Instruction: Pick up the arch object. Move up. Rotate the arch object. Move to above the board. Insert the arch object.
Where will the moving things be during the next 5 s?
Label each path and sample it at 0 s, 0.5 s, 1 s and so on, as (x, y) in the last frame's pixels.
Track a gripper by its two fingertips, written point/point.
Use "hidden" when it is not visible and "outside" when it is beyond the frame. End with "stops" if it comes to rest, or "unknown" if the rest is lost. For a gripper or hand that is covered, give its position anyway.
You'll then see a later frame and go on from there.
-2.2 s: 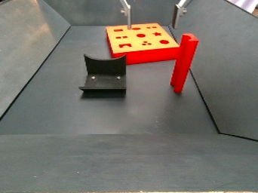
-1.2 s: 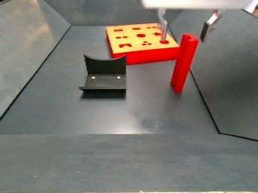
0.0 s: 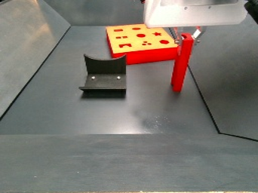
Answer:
red arch peg: (182, 62) (181, 60) (185, 46) (176, 30) (168, 22) (164, 47) (163, 56) stops
gripper: (177, 54)/(191, 53) (176, 51)/(190, 51) (179, 38)/(194, 37) (167, 11)/(183, 12) (161, 13)/(177, 13) (158, 40)/(172, 40) (147, 45)/(178, 45) (150, 21)/(185, 22) (151, 18)/(187, 21) (153, 16)/(186, 24) (157, 15)/(183, 25)

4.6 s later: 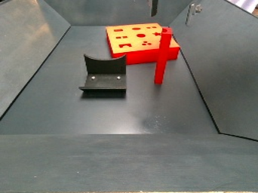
red arch peg: (163, 56) (163, 56) (163, 56) (163, 56) (163, 56) (164, 54) (173, 37) (181, 18) (172, 11) (164, 5) (157, 0)
gripper: (154, 16)/(186, 24) (158, 15)/(182, 26) (163, 14)/(177, 26) (166, 17)/(174, 30) (163, 35)/(169, 50) (165, 41)/(167, 48) (175, 21)/(177, 26) outside outside outside outside

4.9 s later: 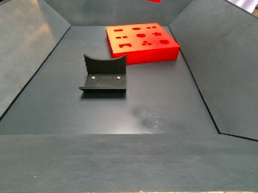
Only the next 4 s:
red arch peg: (157, 0) hidden hidden hidden (146, 2) (138, 10) (130, 16) (125, 18) (123, 21)
gripper: outside outside outside outside outside outside (123, 7)/(135, 6) (118, 12)/(130, 10) (115, 21)/(126, 20)

